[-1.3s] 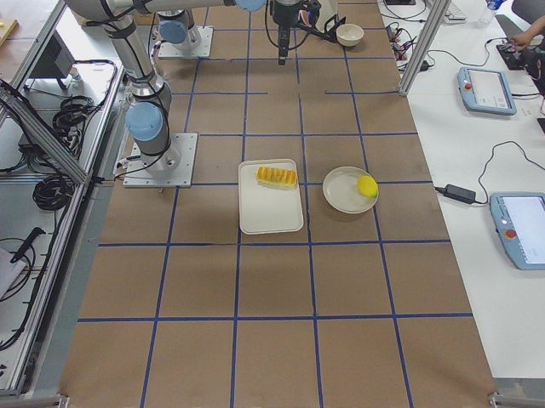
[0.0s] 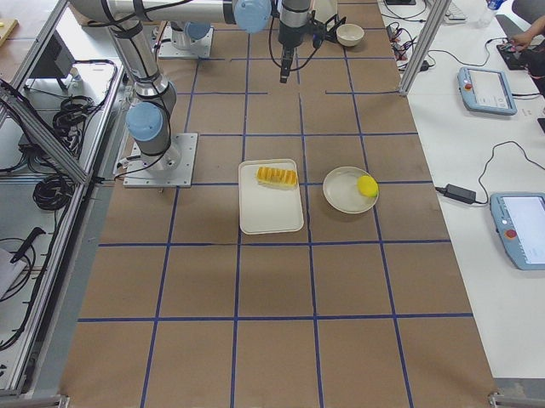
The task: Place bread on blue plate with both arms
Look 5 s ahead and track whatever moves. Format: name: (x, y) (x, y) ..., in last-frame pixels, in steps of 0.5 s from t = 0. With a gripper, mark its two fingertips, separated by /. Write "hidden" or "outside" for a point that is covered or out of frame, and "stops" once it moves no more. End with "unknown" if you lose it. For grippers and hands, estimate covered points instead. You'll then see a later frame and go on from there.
yellow ridged bread: (277, 176) (277, 176) (277, 176) (277, 176) (277, 176) (278, 175) (275, 156) (270, 131) (268, 86) (274, 70) (281, 69)
black robot gripper: (283, 83)/(284, 77) (280, 117)/(282, 110) (277, 151)/(279, 143) (275, 182)/(277, 172) (276, 184)/(278, 173) (279, 179)/(279, 172) (276, 160)/(276, 153) (271, 135)/(271, 128) (270, 90)/(271, 84) (275, 75)/(276, 68) (283, 73)/(283, 66)

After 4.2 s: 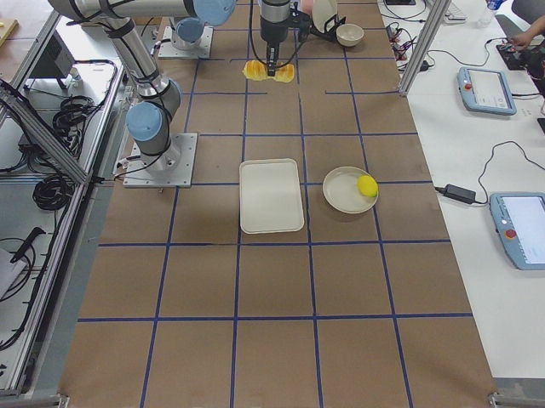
yellow ridged bread: (269, 71) (276, 70) (284, 68) (292, 67) (302, 72) (309, 77) (309, 80) (308, 83) (308, 86) stops
black robot gripper: (271, 76)/(272, 69) (278, 74)/(278, 67) (286, 72)/(285, 65) (294, 71)/(292, 64) (305, 76)/(303, 69) (312, 80)/(309, 73) (311, 83)/(309, 77) (311, 86)/(309, 80) (324, 79)/(322, 73) (337, 73)/(335, 67) (346, 68)/(345, 62)

